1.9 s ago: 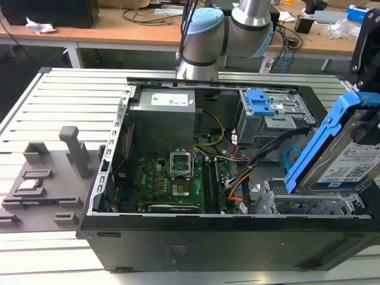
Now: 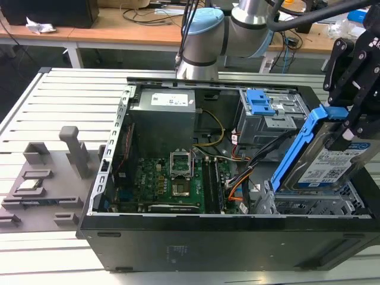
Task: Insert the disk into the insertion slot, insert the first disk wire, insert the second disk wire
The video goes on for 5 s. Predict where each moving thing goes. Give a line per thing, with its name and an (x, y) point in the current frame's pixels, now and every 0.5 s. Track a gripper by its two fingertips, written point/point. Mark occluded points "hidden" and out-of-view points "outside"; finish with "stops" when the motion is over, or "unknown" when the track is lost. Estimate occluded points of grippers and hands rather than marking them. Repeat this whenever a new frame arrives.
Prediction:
hard disk in blue caddy: (330, 150) (328, 153) (326, 157) (324, 162) (321, 165) (315, 172) (305, 189) (295, 204) stops
black Robotiq gripper: (336, 149)/(334, 143) (334, 151)/(332, 145) (331, 155)/(329, 149) (327, 160)/(325, 154) (324, 164)/(321, 158) (318, 171)/(316, 165) (316, 174)/(311, 164) (316, 176)/(308, 162) (314, 171)/(309, 163) (312, 167)/(311, 164) (312, 167)/(311, 164)

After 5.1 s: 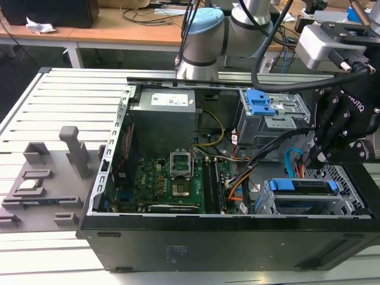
black Robotiq gripper: (312, 167)/(311, 164) (316, 165)/(315, 162) (320, 163)/(319, 160) (320, 160)/(318, 157) (318, 156)/(316, 154) (318, 159)/(315, 155) (317, 161)/(314, 156) (317, 163)/(313, 157) (317, 166)/(311, 158) (315, 165)/(312, 160) (316, 167)/(314, 163)

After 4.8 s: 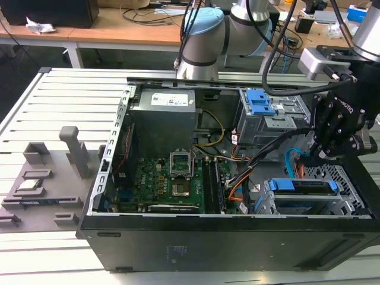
red and orange power wire: (302, 167) (302, 169) (304, 170) (306, 172) stops
black Robotiq gripper: (315, 164)/(313, 161) (317, 170)/(315, 167) (318, 176)/(317, 173) (319, 182)/(318, 178) (319, 182)/(317, 179) (319, 183)/(317, 179) (318, 184)/(317, 180) (320, 182)/(318, 179) (323, 176)/(321, 172) (326, 170)/(324, 166) (329, 163)/(327, 160)

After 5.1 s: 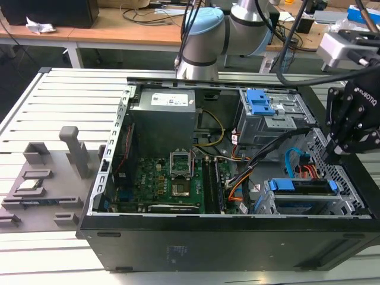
black Robotiq gripper: (330, 162)/(328, 159) (331, 162)/(328, 158) (332, 163)/(327, 155) (330, 164)/(322, 152) (313, 165)/(307, 153) (306, 165)/(301, 155) (305, 163)/(303, 159) (304, 168)/(302, 164) (304, 172)/(302, 168) (304, 174)/(303, 170) (305, 177)/(303, 173)

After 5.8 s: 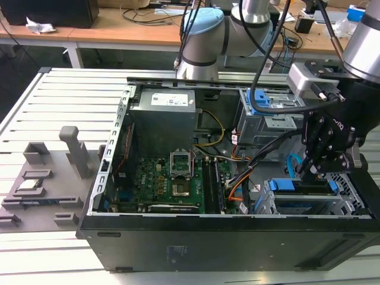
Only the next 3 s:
black Robotiq gripper: (306, 180)/(305, 176) (307, 182)/(305, 178) (307, 184)/(305, 179) (307, 185)/(305, 181) (310, 180)/(307, 175) (315, 170)/(312, 165) (320, 160)/(317, 154)

